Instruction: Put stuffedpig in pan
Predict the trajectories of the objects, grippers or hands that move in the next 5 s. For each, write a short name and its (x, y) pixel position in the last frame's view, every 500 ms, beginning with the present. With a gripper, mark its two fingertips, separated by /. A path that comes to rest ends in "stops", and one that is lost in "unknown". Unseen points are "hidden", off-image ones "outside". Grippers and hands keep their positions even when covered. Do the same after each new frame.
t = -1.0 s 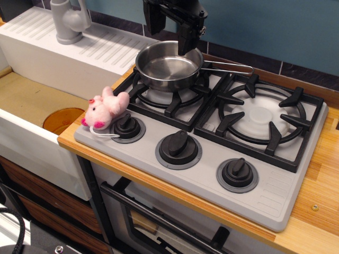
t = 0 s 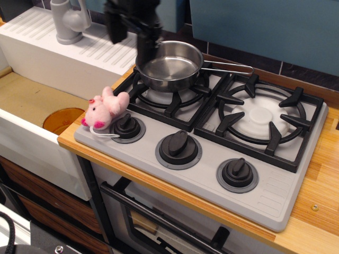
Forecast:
pink stuffed pig: (105, 108) (105, 108) (105, 108) (105, 108) (103, 108) (100, 108) (96, 99) (119, 48) (150, 30) (166, 49) (171, 64)
black robot gripper: (118, 41)/(145, 62) (104, 54)/(131, 77) (90, 80)/(117, 104) (91, 91)/(118, 115) (91, 101)/(115, 122) (92, 105)/(110, 121) (91, 99)/(106, 113) (114, 51)/(130, 64) (145, 34)/(162, 46) (154, 35)/(175, 51) (152, 34)/(179, 54)

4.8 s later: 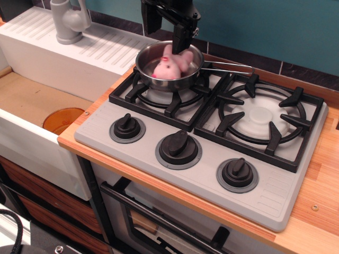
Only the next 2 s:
black robot gripper: (152, 33)/(179, 53) (152, 35)/(178, 55) (151, 33)/(178, 52) (153, 27)/(180, 47) (156, 25)/(183, 45)

